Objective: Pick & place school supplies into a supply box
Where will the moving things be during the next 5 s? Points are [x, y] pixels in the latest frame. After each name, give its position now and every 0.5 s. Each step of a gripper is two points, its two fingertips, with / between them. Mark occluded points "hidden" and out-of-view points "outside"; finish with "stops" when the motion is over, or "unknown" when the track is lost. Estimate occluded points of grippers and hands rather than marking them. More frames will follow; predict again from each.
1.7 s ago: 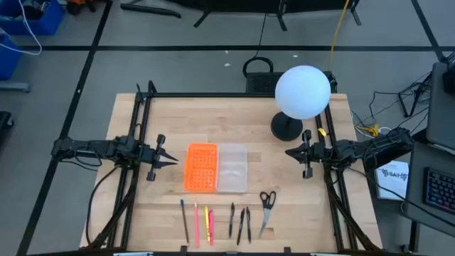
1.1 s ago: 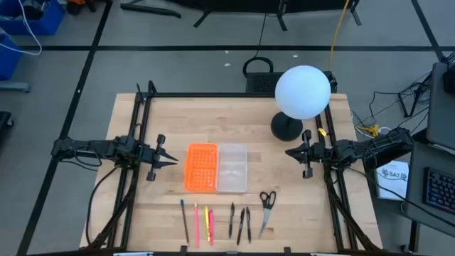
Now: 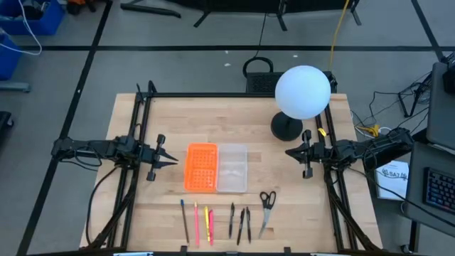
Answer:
robot's left gripper: [178, 161]/[178, 164] [178, 161]/[178, 164] [178, 161]/[178, 164] [176, 157]/[175, 160] [182, 153]/[182, 153] [186, 172]/[186, 172] [177, 205]/[177, 205] [185, 205]/[187, 205] [179, 202]/[188, 204] stops

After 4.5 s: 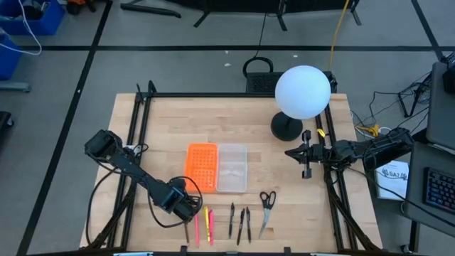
dark pencil with blue cap: [185, 221] [180, 222] [184, 214] [201, 191] [218, 169] [227, 163] [227, 168] [225, 170] [231, 172] [238, 174] [239, 175]
robot's left gripper: [178, 202]/[187, 204] [179, 204]/[186, 205] [182, 204]/[183, 204] [205, 192]/[206, 192] [221, 148]/[222, 148] [231, 151]/[232, 151] [228, 153]/[230, 153] [227, 155]/[230, 156] [225, 155]/[233, 156] [223, 144]/[229, 146] [190, 155]/[190, 155]

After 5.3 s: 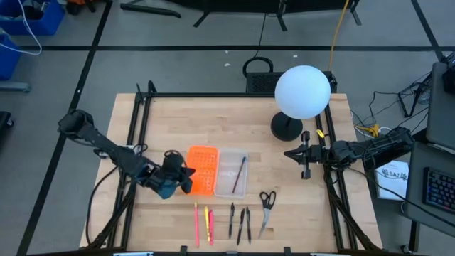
robot's left gripper: [197, 171]/[197, 171] [190, 170]/[190, 170] [182, 171]/[182, 171] [183, 159]/[183, 159] [182, 148]/[183, 148] [183, 148]/[183, 149] [184, 162]/[184, 163] [184, 161]/[184, 162] stops
robot's right gripper: [283, 154]/[283, 154] [283, 154]/[283, 154] [283, 151]/[283, 151] [280, 150]/[280, 150] [260, 168]/[260, 168] [211, 201]/[211, 201] [198, 200]/[198, 200] [198, 186]/[198, 186] [209, 195]/[209, 195] [249, 186]/[249, 186] [269, 191]/[269, 191]

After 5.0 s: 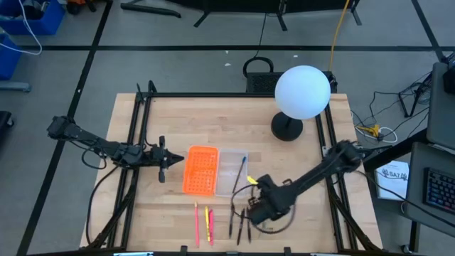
black-handled scissors: [267, 211] [267, 211] [267, 211] [267, 211] [272, 212] [278, 212] [272, 210] [263, 197] [252, 183] [242, 174] [231, 167]
robot's right gripper: [269, 191]/[269, 191] [271, 200]/[273, 200] [265, 195]/[270, 194] [265, 197]/[271, 196] [266, 198]/[271, 197] [272, 198]/[274, 196] [266, 195]/[268, 194] [255, 184]/[256, 183] [241, 168]/[242, 168] [233, 162]/[234, 162] [222, 154]/[224, 154]

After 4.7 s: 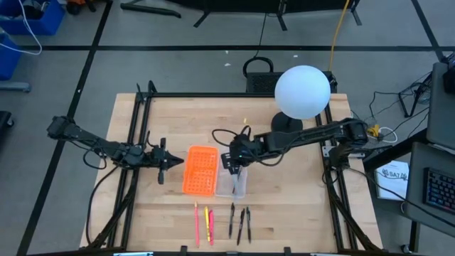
black-handled scissors: [235, 171] [228, 164] [230, 167] [233, 169] stops
robot's left gripper: [184, 161]/[184, 162] [184, 161]/[184, 162] [184, 161]/[184, 162] [184, 161]/[184, 162] [184, 162]/[184, 162] [184, 162]/[184, 162] [184, 161]/[184, 162] [184, 158]/[184, 159] [184, 158]/[184, 159] [184, 156]/[184, 157] [182, 148]/[182, 149]
robot's right gripper: [229, 161]/[230, 161] [224, 153]/[226, 152] [229, 152]/[231, 152] [229, 155]/[231, 154] [229, 156]/[234, 156] [229, 150]/[234, 148] [242, 145]/[242, 145] [253, 159]/[253, 159] [265, 162]/[265, 162] [271, 162]/[271, 162] [272, 164]/[272, 164]

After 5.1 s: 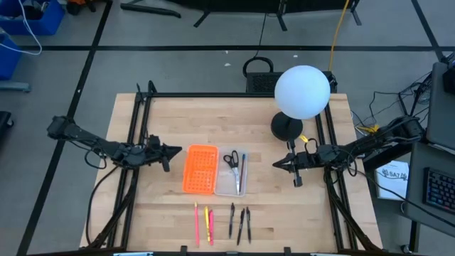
pink pencil: [197, 225] [197, 225] [197, 225] [197, 225] [197, 225] [197, 225] [196, 224] [194, 224] [192, 223] [214, 186] [226, 168]
robot's left gripper: [182, 148]/[182, 148] [191, 150]/[191, 151] [205, 170]/[205, 170] [195, 201]/[195, 201] [191, 208]/[192, 208] [195, 204]/[199, 205] [191, 202]/[198, 204] [194, 205]/[199, 207] [197, 204]/[197, 204] [219, 169]/[219, 169] [232, 151]/[233, 151]

